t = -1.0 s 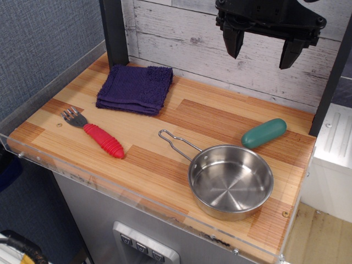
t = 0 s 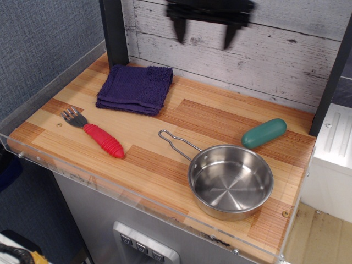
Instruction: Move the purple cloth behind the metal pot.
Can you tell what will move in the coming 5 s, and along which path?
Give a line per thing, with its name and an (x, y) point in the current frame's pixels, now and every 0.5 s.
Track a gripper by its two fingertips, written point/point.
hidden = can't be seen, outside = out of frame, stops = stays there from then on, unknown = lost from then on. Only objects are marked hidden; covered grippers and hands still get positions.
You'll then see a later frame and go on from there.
purple cloth: (136, 90) (136, 90) (136, 90) (136, 89) (137, 89) (138, 88) (151, 93) (194, 107) (225, 123) (227, 124) (228, 124)
green toy cucumber: (264, 133) (264, 133) (264, 133) (264, 133) (264, 133) (264, 133) (264, 133) (264, 133) (270, 136) (272, 137) (273, 137)
black robot gripper: (181, 43)/(225, 49) (130, 46)/(170, 48) (102, 64)/(140, 63) (106, 80)/(143, 77) (111, 96)/(146, 91) (112, 96)/(147, 90) (125, 100)/(159, 96) (165, 110)/(202, 111) (194, 125)/(232, 129) (195, 110)/(236, 113) (198, 87)/(241, 87)

